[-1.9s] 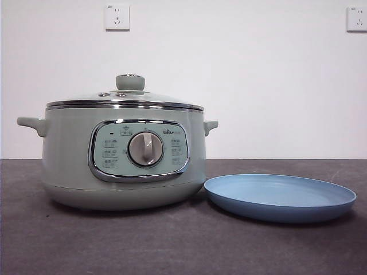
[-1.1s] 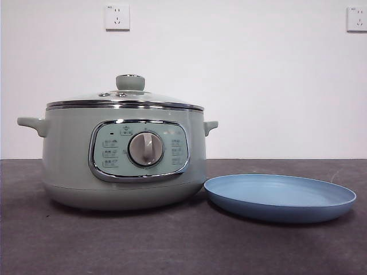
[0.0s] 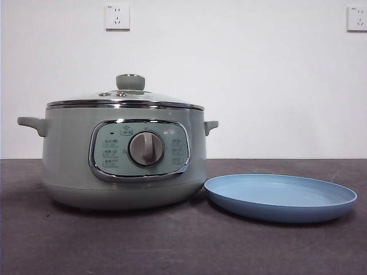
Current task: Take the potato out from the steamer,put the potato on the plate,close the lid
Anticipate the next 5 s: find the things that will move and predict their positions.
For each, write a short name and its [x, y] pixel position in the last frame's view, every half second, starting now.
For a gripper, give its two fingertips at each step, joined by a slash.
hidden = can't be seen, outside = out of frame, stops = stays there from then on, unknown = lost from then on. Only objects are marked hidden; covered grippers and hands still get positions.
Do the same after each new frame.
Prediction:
glass lid with knob: [126, 97] [126, 97] [126, 97] [126, 97] [126, 97] [126, 97] [126, 97] [128, 77] [119, 8] hidden hidden
left gripper: outside outside outside [96, 7]/[134, 3] [111, 63]/[149, 48] [115, 88]/[152, 83] [118, 90]/[146, 89] [119, 62]/[146, 65] outside outside outside

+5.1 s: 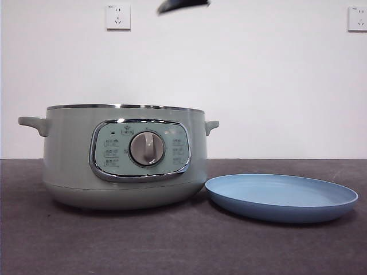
brown potato: hidden hidden hidden hidden hidden hidden [297, 71] [294, 167] [292, 183] stops
right gripper: [122, 0]/[158, 12] [102, 85]/[147, 101] [115, 133]/[147, 141] [124, 128]/[153, 133] outside outside [279, 72]/[316, 67] [275, 166]/[314, 162] [270, 174]/[310, 173] [258, 128]/[307, 142] outside

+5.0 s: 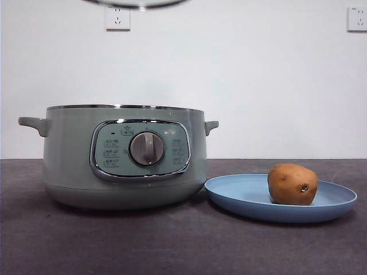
glass lid with knob: [134, 0] [130, 37] [131, 72] [130, 94] [129, 96] stops
left gripper: outside [124, 17]/[149, 19] [125, 54]/[151, 56] [124, 83]/[149, 83] [124, 87]/[149, 87] [122, 89]/[147, 88] [120, 88]/[146, 88] [119, 88]/[146, 88] [118, 90]/[145, 88] [117, 66]/[144, 60] [118, 18]/[144, 10]

